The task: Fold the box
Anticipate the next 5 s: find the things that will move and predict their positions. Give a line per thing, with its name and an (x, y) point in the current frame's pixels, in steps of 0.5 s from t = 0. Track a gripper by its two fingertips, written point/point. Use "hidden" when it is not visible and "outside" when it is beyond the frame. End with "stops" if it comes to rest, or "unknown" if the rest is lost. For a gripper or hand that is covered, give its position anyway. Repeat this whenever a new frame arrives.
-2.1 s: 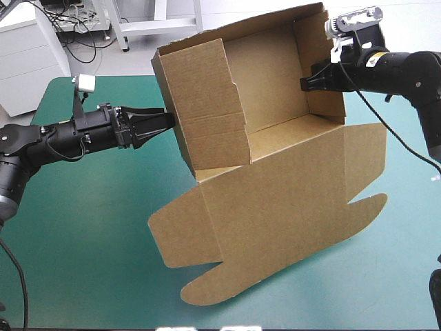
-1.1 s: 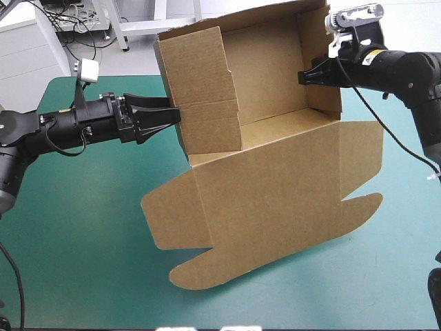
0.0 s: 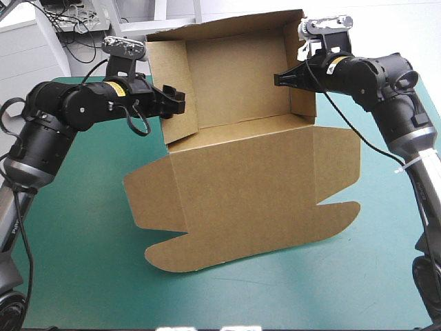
brown cardboard box: (240, 150) (246, 163) (245, 192) (249, 217) (250, 225) stops
left gripper: (181, 105)/(165, 103) (183, 108)/(173, 108) (185, 125)/(176, 125) (191, 145)/(183, 145) (193, 154)/(186, 154) (193, 159)/(185, 158) (192, 145)/(179, 143) (191, 132)/(173, 128) (165, 138)/(148, 131) (125, 185)/(112, 172) (107, 214)/(94, 198)
right gripper: (293, 81)/(302, 80) (301, 93)/(310, 92) (296, 117)/(305, 117) (294, 139)/(301, 139) (289, 148)/(297, 148) (282, 150)/(292, 148) (282, 142)/(297, 139) (281, 135)/(301, 130) (281, 131)/(304, 126) (281, 136)/(305, 131) (286, 143)/(302, 139)

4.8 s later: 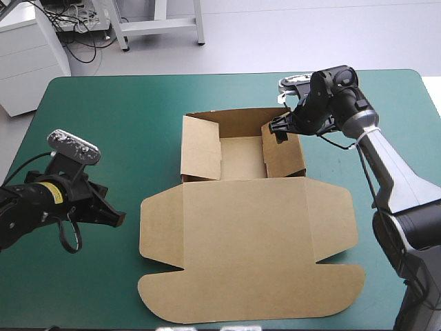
brown cardboard box: (249, 224) (249, 224) (255, 227) (306, 204) (359, 187) (375, 186) stops
left gripper: (109, 213)/(96, 197) (106, 215)/(93, 198) (106, 215)/(93, 198) (105, 215)/(92, 198) (105, 215)/(92, 198) (105, 215)/(92, 198) (106, 216)/(93, 198) (107, 216)/(94, 199) (109, 220)/(97, 203) (107, 246)/(96, 224) (106, 274)/(95, 250)
right gripper: (281, 140)/(305, 134) (291, 145)/(300, 144) (291, 145)/(299, 143) (350, 131)/(358, 131) (422, 127)/(424, 128) outside outside outside (378, 96)/(398, 96) (319, 142)/(335, 128) (324, 223)/(330, 197)

